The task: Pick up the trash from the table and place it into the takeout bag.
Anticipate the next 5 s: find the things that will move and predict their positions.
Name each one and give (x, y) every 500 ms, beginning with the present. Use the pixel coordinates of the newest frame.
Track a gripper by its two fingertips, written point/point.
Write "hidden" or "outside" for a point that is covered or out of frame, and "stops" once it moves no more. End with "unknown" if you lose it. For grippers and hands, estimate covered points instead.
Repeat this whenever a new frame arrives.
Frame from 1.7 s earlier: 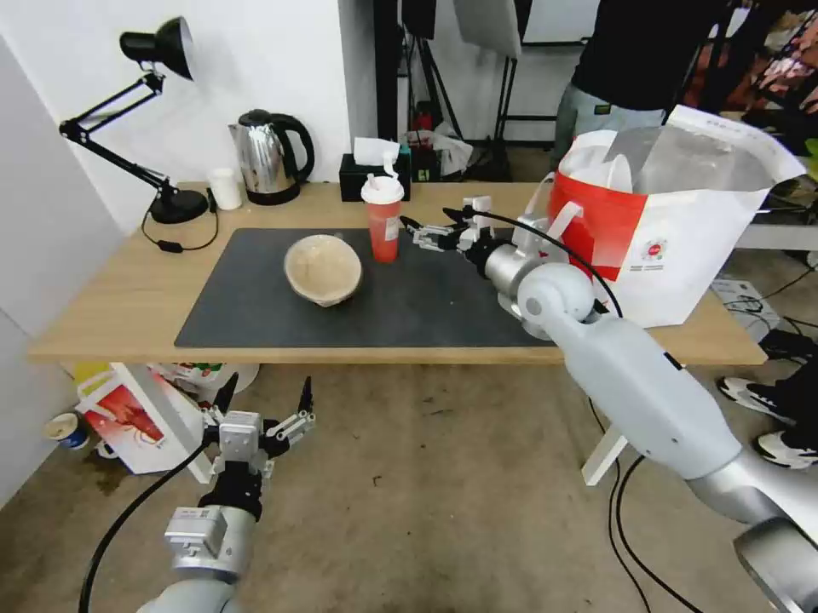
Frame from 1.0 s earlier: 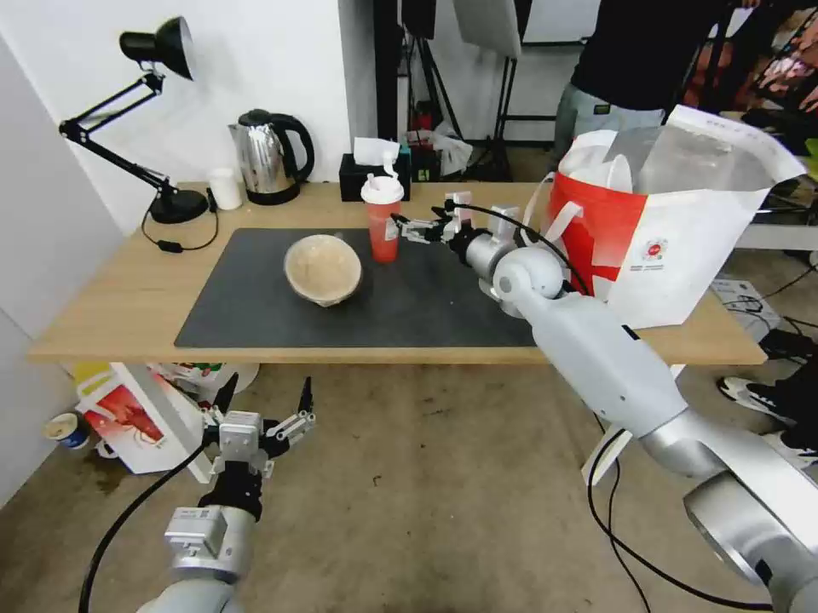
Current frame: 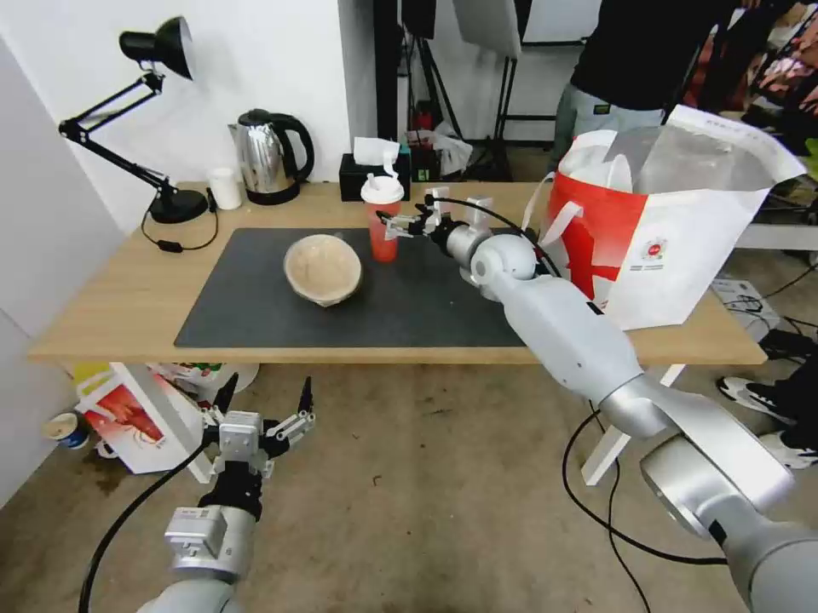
red drink cup with white lid: (383, 217) (383, 217) (383, 217) (383, 217) (383, 217) (380, 218) (385, 214) (393, 184) (432, 92) (505, 23) (584, 46)
right gripper: (376, 212)/(415, 204) (371, 217)/(409, 208) (366, 222)/(403, 212) (368, 216)/(405, 206) (362, 215)/(396, 202) (362, 212)/(392, 201) (374, 207)/(396, 198) (386, 175)/(408, 167) (425, 84)/(448, 77) (498, 6)/(523, 1) (575, 33)/(599, 27)

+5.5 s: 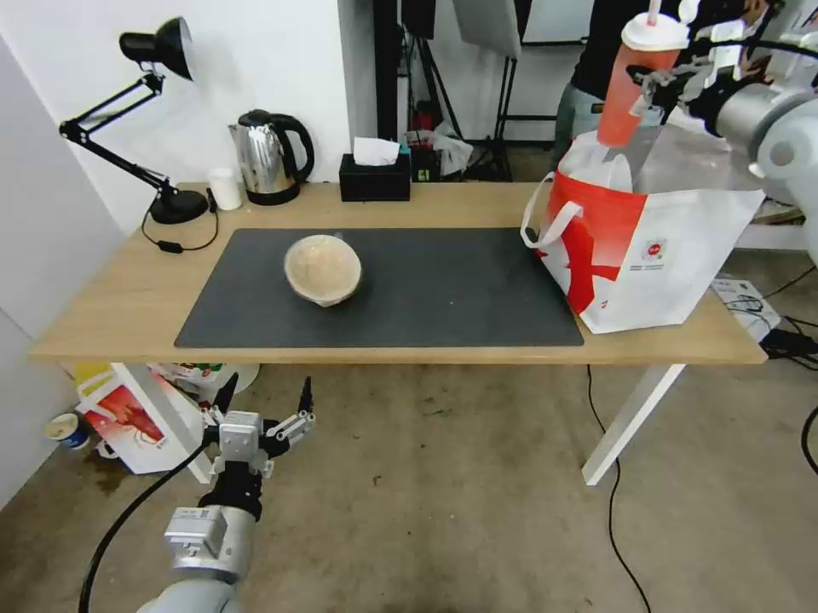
red drink cup with white lid: (638, 75) (660, 99) (682, 122) (668, 132) (658, 147) (636, 168) hidden hidden hidden hidden hidden
right gripper: (628, 69)/(652, 63) (650, 92)/(673, 85) (672, 114)/(694, 107) (661, 125)/(683, 116) (646, 135)/(669, 127) (641, 141)/(683, 119) (654, 145)/(701, 118) (659, 135)/(707, 110) (653, 107)/(704, 83) (635, 90)/(695, 73) (602, 111)/(675, 108)

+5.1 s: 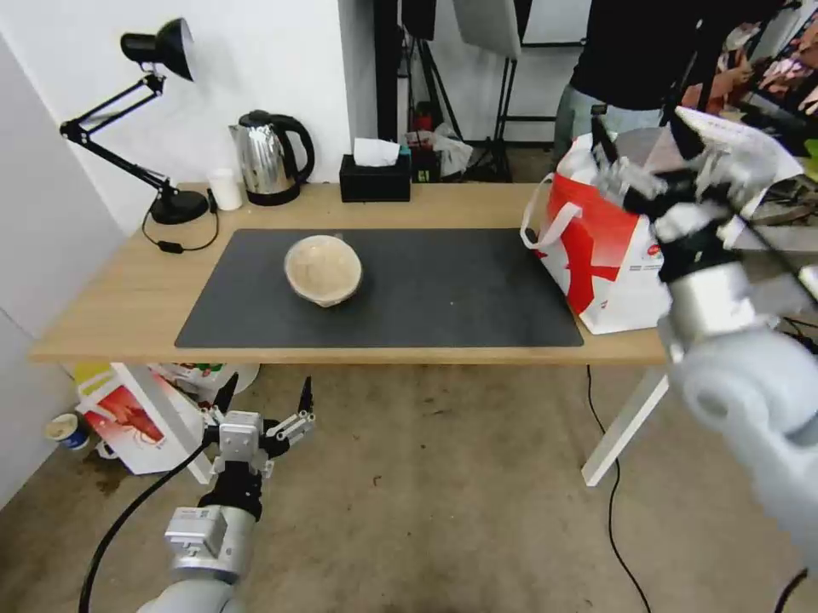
right gripper: (596, 115)/(671, 115) (555, 181)/(635, 167) (528, 267)/(606, 252) (531, 290)/(610, 279) (534, 313)/(614, 307) (532, 338)/(612, 335) (523, 366)/(600, 363) (515, 387)/(590, 385) (515, 396)/(589, 395) (523, 384)/(598, 385) (527, 378)/(602, 379)

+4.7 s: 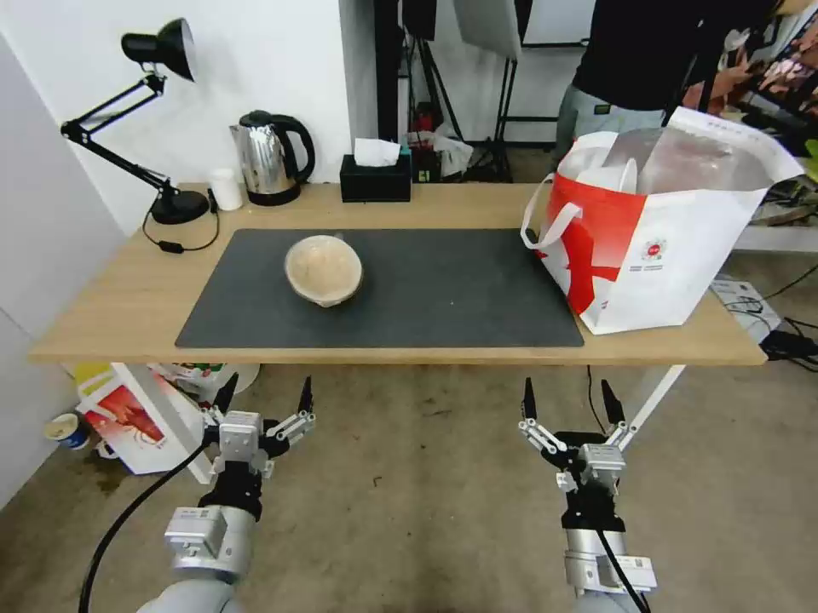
left gripper: (236, 373)/(309, 377) (236, 373)/(309, 377) (236, 373)/(309, 377) (236, 373)/(309, 377) (236, 373)/(309, 377) (239, 373)/(308, 369) (249, 369)/(310, 350) (261, 361)/(318, 338) (268, 354)/(319, 328) (271, 335)/(308, 298) (261, 302)/(290, 255)

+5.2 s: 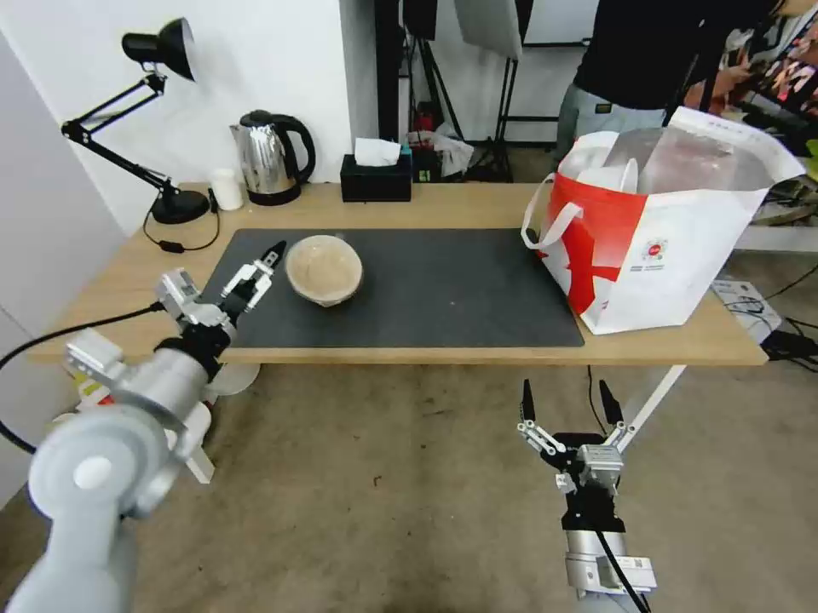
left gripper: (257, 289)/(285, 241) (258, 285)/(288, 243) (252, 290)/(282, 251) (258, 289)/(288, 253) (268, 286)/(298, 252) (266, 286)/(297, 252) (261, 285)/(290, 252) (274, 289)/(302, 254) (277, 291)/(303, 257) (281, 289)/(306, 255) (286, 289)/(310, 255)

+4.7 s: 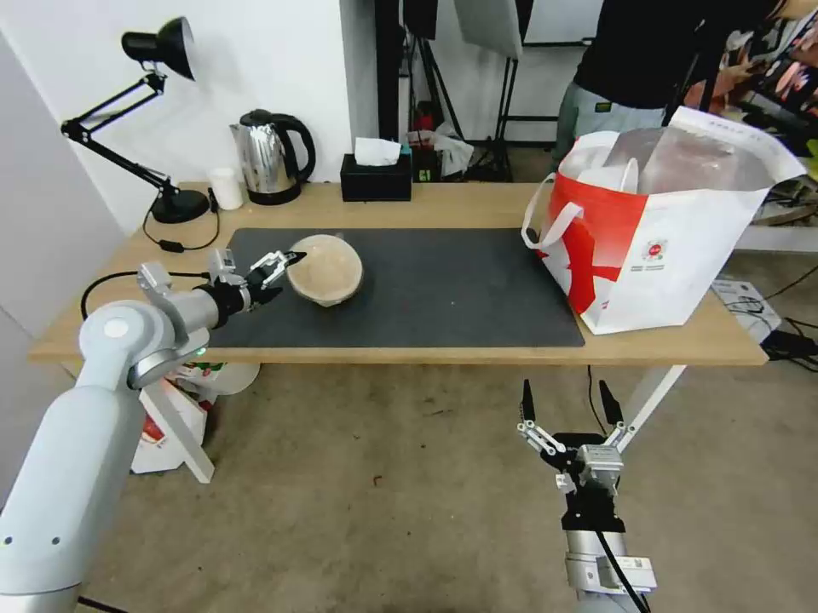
beige disposable bowl: (323, 269) (323, 269) (323, 269) (323, 269) (329, 269) (335, 268) (339, 268) (336, 268) (340, 247) (358, 198) (383, 153)
left gripper: (282, 289)/(307, 254) (289, 290)/(312, 255) (292, 290)/(314, 256) (295, 290)/(316, 257) (302, 285)/(316, 262) (308, 280)/(317, 268) (312, 277)/(315, 273) (305, 277)/(309, 273) (309, 257)/(311, 253) (324, 209)/(326, 205) (346, 164)/(348, 160)

